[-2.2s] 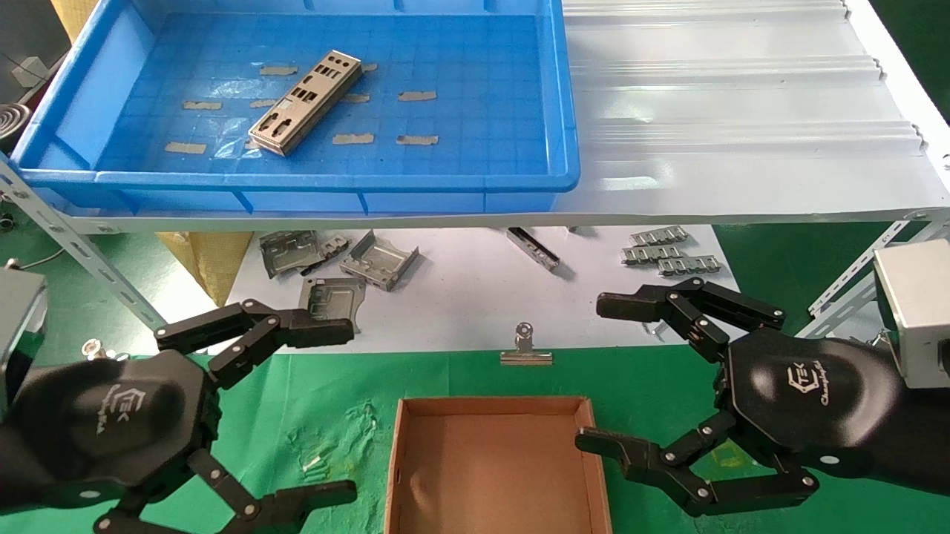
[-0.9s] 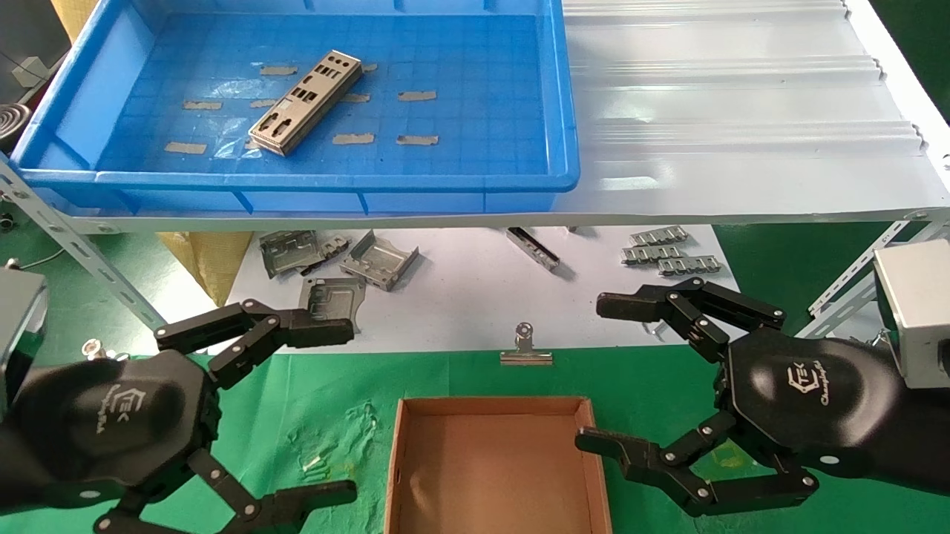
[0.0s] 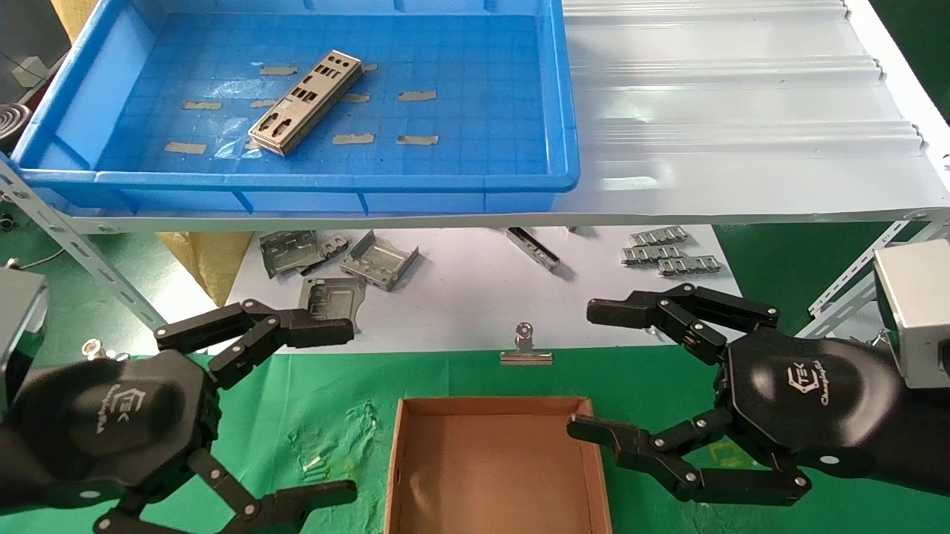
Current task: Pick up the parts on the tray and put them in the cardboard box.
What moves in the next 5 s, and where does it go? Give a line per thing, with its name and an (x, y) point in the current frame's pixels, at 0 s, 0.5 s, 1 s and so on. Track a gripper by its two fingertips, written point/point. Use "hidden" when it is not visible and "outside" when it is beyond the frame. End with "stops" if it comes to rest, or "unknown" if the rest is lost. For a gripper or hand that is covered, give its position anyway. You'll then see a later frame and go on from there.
robot's left gripper: (334, 477)/(333, 348) (334, 477)/(333, 348) (336, 442)/(331, 318) (359, 201)/(328, 127) (381, 106)/(341, 59) (371, 92)/(327, 52) (356, 92)/(310, 55) (348, 89)/(305, 57) (341, 88)/(312, 67) (331, 81)/(321, 74) (326, 65)/(322, 62)
robot's right gripper: (628, 422)/(637, 327) (617, 399)/(624, 340) (613, 377)/(616, 358) (613, 370)/(614, 365) (613, 370)/(614, 365) (613, 376)/(615, 359) (617, 398)/(623, 342) (627, 421)/(636, 327) (633, 429)/(642, 323) stops

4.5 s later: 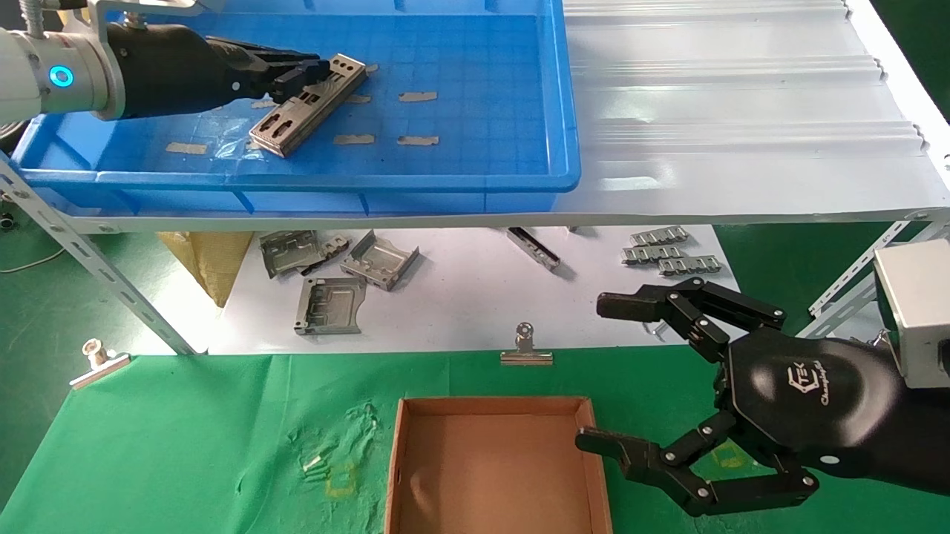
metal I/O shield plate: (309, 104) (309, 103) (308, 102) (307, 102) (307, 102) (306, 100) (304, 96) (303, 92) (302, 96) (299, 95) (310, 83)
robot's left gripper: (330, 80)/(321, 73) (326, 64)/(322, 61) (330, 69)/(317, 57) (338, 87)/(306, 62) (343, 98)/(305, 67) (343, 94)/(315, 71) (336, 80)/(318, 66) (336, 81)/(317, 67) (337, 87)/(315, 70) (336, 82)/(315, 66) (337, 75)/(320, 61)

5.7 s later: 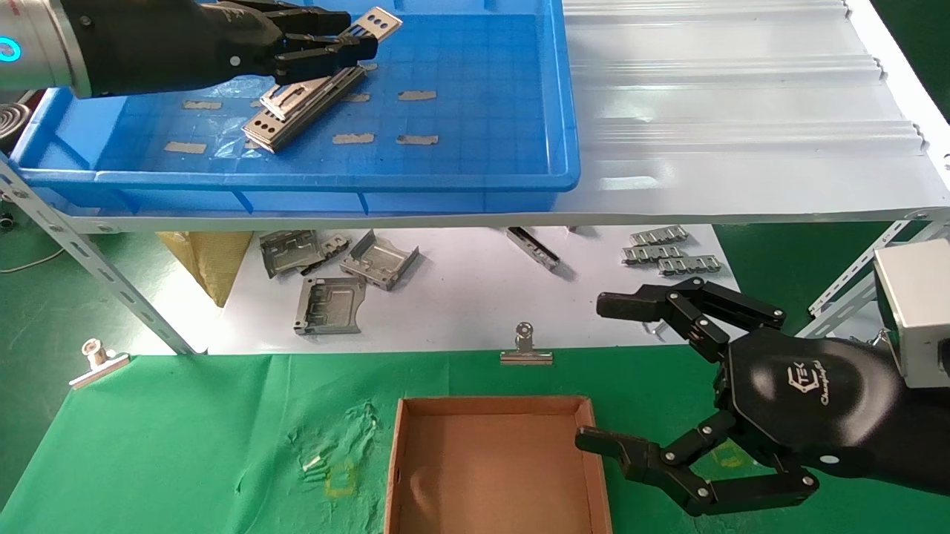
metal I/O shield plate: (331, 62) (419, 217) (493, 403) (503, 441) (503, 433) stops
robot's left gripper: (372, 57)/(356, 40) (444, 224)/(438, 196) (509, 422)/(507, 393) (525, 453)/(524, 426) (529, 455)/(529, 424) (533, 484)/(532, 425) (531, 495)/(526, 410) (514, 478)/(507, 391) (468, 444)/(458, 357) (417, 430)/(407, 336) (364, 446)/(358, 334)

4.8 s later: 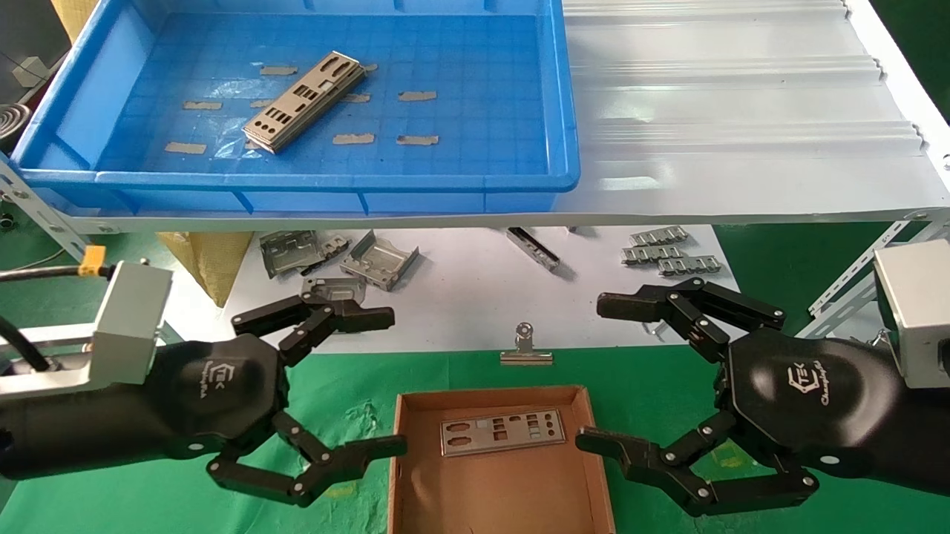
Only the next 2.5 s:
robot's left gripper: (388, 434)/(380, 332) (339, 470)/(338, 345) (329, 485)/(329, 351) (332, 480)/(332, 349) stops

